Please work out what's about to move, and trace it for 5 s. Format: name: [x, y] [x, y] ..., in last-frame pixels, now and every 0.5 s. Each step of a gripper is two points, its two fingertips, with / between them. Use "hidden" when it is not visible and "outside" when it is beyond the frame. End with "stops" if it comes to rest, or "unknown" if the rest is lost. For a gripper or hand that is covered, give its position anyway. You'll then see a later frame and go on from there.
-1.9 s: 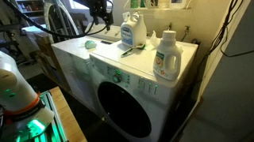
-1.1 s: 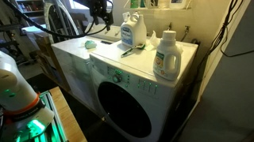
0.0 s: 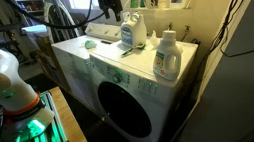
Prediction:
white detergent bottle with orange and green label: [167, 57] [167, 57] [167, 57] [167, 57] [167, 57] [167, 57] [167, 57] [166, 56] [164, 51] [159, 45] [151, 44]
gripper: [119, 21]/[109, 19] [136, 15]/[126, 15] [152, 19]/[143, 19] [164, 24]/[155, 23] [171, 29]/[162, 27] [174, 34]/[165, 32] [173, 36]/[167, 34] [172, 35]/[166, 33] [170, 30]/[164, 29] [164, 23]/[157, 23] [155, 25]/[148, 25]

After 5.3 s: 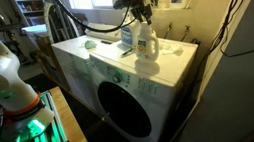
white detergent bottle with orange and green label: [147, 43] [145, 41] [143, 41] [142, 42] stops
gripper: [150, 24]/[143, 25] [147, 22]/[140, 23] [146, 23]/[139, 23] [146, 25]/[137, 26] [143, 25]/[134, 27] [145, 21]/[135, 24] [144, 15]/[136, 17] [146, 17]/[132, 17] [148, 18]/[135, 17] [145, 24]/[133, 23] [145, 23]/[134, 22]

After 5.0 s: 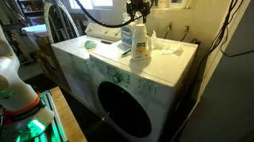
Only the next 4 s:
gripper: [145, 23]/[134, 22] [144, 26]/[135, 24] [144, 30]/[138, 28] [144, 29]/[139, 28] [144, 28]/[138, 28] [144, 27]/[138, 27] [144, 27]/[137, 27] [147, 17]/[136, 17] [135, 14]/[123, 15]

